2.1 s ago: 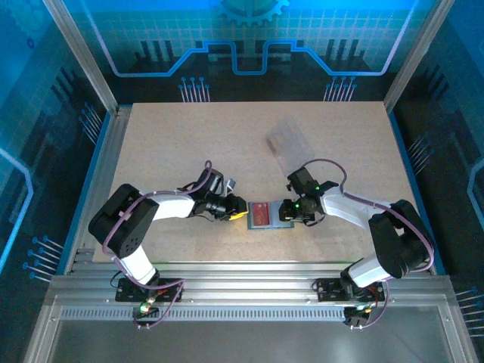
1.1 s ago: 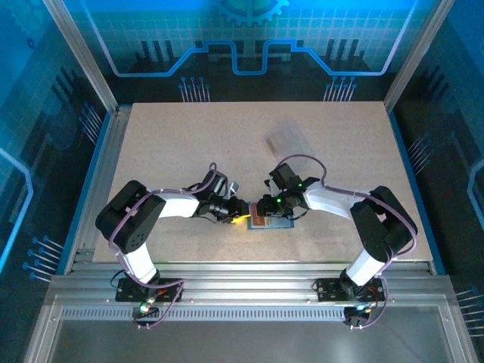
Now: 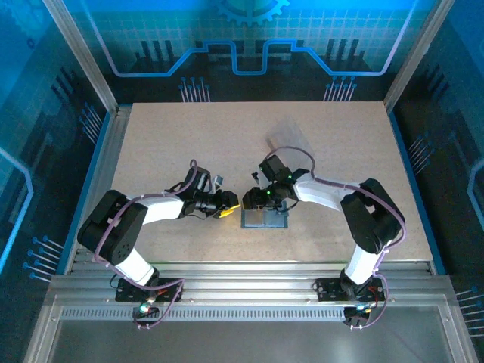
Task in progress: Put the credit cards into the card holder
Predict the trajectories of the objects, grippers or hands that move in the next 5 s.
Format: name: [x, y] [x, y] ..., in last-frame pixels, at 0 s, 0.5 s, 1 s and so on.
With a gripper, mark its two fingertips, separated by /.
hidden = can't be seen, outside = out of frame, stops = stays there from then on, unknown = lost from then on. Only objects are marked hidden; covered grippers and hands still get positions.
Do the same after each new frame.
orange credit card: [275, 144] hidden hidden hidden hidden hidden hidden hidden [278, 203] [272, 205] [269, 207]
robot's left gripper: [232, 210]/[239, 204] [233, 209]/[240, 203] [233, 205]/[240, 199] [228, 198]/[238, 194] [227, 199]/[237, 195] [227, 198]/[237, 195] [227, 201]/[237, 197] [236, 209]/[247, 207] [238, 213]/[245, 212] stops
robot's right gripper: [245, 207]/[256, 207] [255, 180]/[265, 179] [268, 142]/[275, 139] [265, 138]/[271, 135] [267, 140]/[270, 138] [269, 137]/[269, 137] [267, 128]/[268, 128] [273, 151]/[273, 151] [279, 198]/[280, 198] [274, 201]/[274, 201] [272, 202]/[272, 202]

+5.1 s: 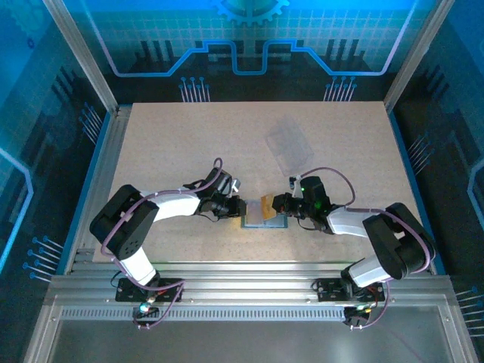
orange credit card: [268, 207] [266, 206] [268, 204] [268, 204] [268, 203] [266, 205] [266, 209] [265, 213] [259, 213] stops
robot's right gripper: [271, 202]/[272, 203] [269, 202]/[270, 202] [270, 200]/[271, 200] [271, 200]/[271, 200] [271, 200]/[272, 200] [267, 201]/[268, 202] [270, 205]/[270, 205] [269, 210]/[269, 210] [265, 208]/[265, 209] [261, 208]/[261, 208] [259, 209]/[263, 210]

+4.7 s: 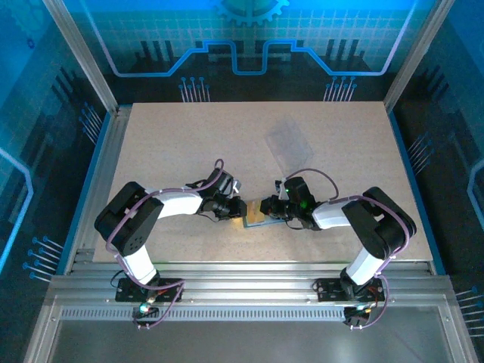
robot's left gripper: [242, 215]/[246, 214] [243, 215]/[247, 215] [243, 215]/[247, 215] [243, 215]/[247, 215] [243, 215]/[247, 215] [244, 216]/[247, 215] [244, 216]/[247, 215] [249, 215]/[253, 214] [240, 215]/[245, 213] [223, 216]/[230, 212] [215, 223]/[223, 219]
robot's right gripper: [259, 208]/[260, 208] [260, 209]/[265, 211] [262, 211]/[268, 211] [259, 208]/[263, 209] [261, 202]/[272, 201] [277, 214]/[291, 210] [288, 206]/[288, 206] [265, 201]/[266, 201] [245, 207]/[247, 207] [237, 210]/[246, 210] [246, 195]/[257, 193]

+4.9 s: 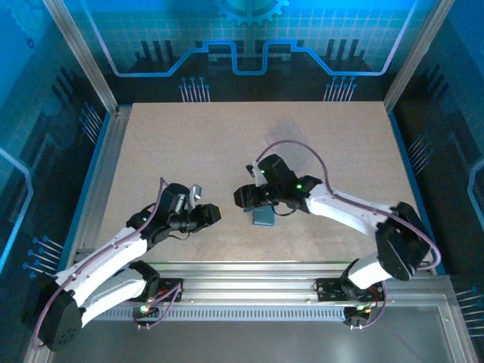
teal card holder: [264, 209] [264, 209] [264, 210] [262, 210] [278, 200] [282, 207] [269, 217] stops
robot's left gripper: [213, 220]/[221, 216] [250, 208]/[258, 207] [255, 206]/[262, 204] [250, 211]/[256, 210] [243, 214]/[251, 211] [227, 215]/[239, 212] [222, 216]/[235, 212] [236, 218]/[250, 216] [247, 216]/[260, 215] stops
robot's right gripper: [236, 199]/[248, 197] [278, 207]/[291, 209] [275, 212]/[287, 215] [265, 212]/[277, 214] [272, 206]/[273, 206] [308, 208]/[309, 207] [256, 218]/[268, 212] [283, 206]/[293, 204] [281, 207]/[287, 207] stops

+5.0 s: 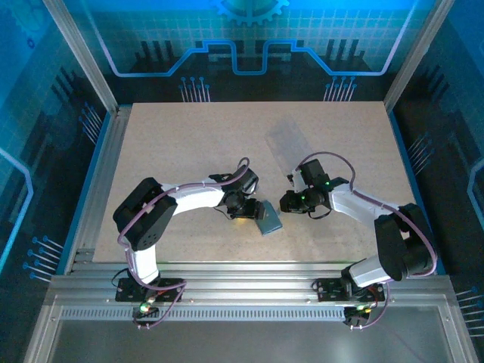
robot's right gripper: [281, 208]/[285, 208] [281, 206]/[283, 206] [281, 206]/[281, 206] [274, 207]/[274, 207] [268, 209]/[268, 209] [266, 211]/[267, 211] stops

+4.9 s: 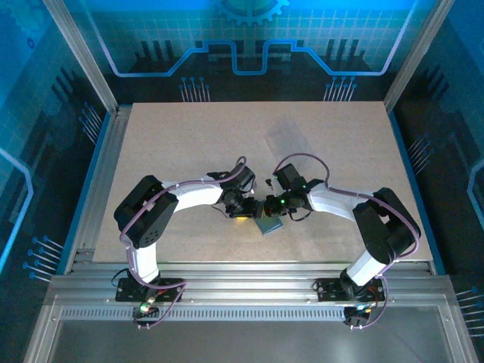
robot's left gripper: [246, 218]/[258, 218] [246, 217]/[258, 216] [247, 217]/[257, 216] [247, 217]/[257, 216] [247, 218]/[257, 216] [247, 218]/[257, 216] [247, 218]/[257, 217] [247, 218]/[257, 217] [243, 215]/[256, 213] [222, 192]/[242, 191] [190, 180]/[216, 178]
robot's right gripper: [266, 212]/[267, 212] [266, 214]/[266, 214] [264, 218]/[264, 218] [267, 218]/[268, 218] [266, 218]/[266, 218] [264, 219]/[265, 219] [264, 220]/[264, 220] [262, 221]/[262, 221] [261, 218]/[266, 218] [253, 197]/[264, 195] [274, 179]/[300, 174]

